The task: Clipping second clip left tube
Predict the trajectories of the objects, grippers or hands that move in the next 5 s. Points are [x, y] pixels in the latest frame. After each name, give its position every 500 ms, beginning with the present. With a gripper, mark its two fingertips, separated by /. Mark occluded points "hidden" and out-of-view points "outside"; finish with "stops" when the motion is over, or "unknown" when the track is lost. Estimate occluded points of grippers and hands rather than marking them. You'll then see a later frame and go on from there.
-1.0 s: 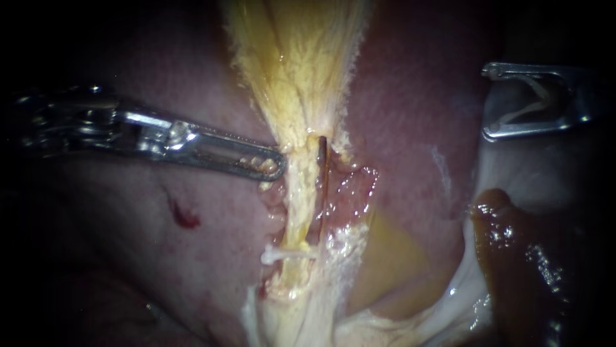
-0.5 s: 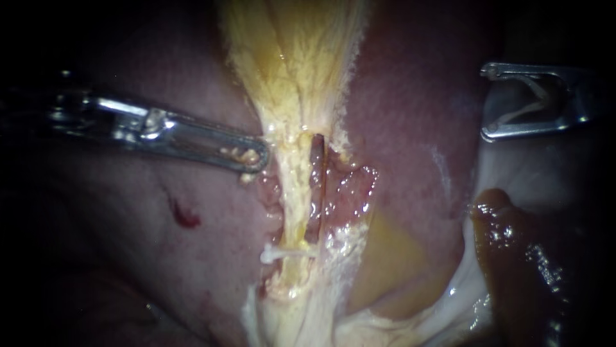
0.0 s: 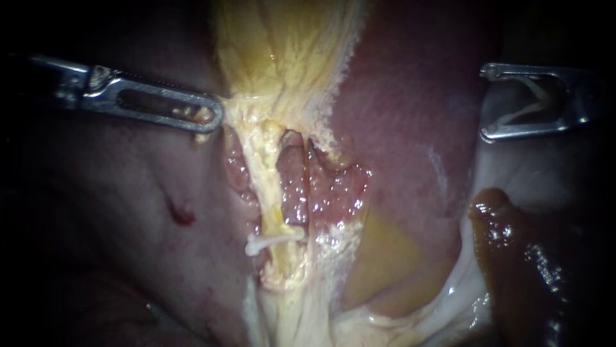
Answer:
white surgical clip: [523, 104] [494, 128] [444, 167] [396, 196] [357, 212] [338, 220] [341, 220] [346, 219] [339, 222] [331, 220] [317, 225]
right gripper: [481, 71]/[482, 136] [453, 95]/[457, 161] [405, 134]/[409, 199] [360, 167]/[364, 228] [323, 192]/[326, 247] [304, 200]/[306, 253] [308, 200]/[310, 252] [313, 200]/[316, 252] [305, 202]/[308, 254] [298, 202]/[301, 253] [283, 205]/[287, 257]

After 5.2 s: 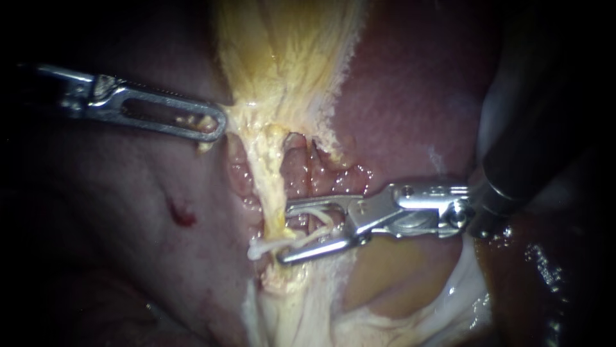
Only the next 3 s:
white surgical clip: [309, 229] [293, 242] [278, 255] [264, 266] [255, 271] stops
white surgical clip: [275, 244] [271, 250] [267, 256] [262, 262] [258, 266] [260, 268] [263, 270]
pale yellow cystic duct: [272, 200] [269, 205] [266, 209] [261, 213] stops
right gripper: [275, 207]/[279, 261] [258, 221]/[265, 275] [240, 235]/[251, 289] [225, 246]/[238, 300] [216, 252]/[228, 303] [216, 257]/[226, 292] [216, 262]/[223, 281]

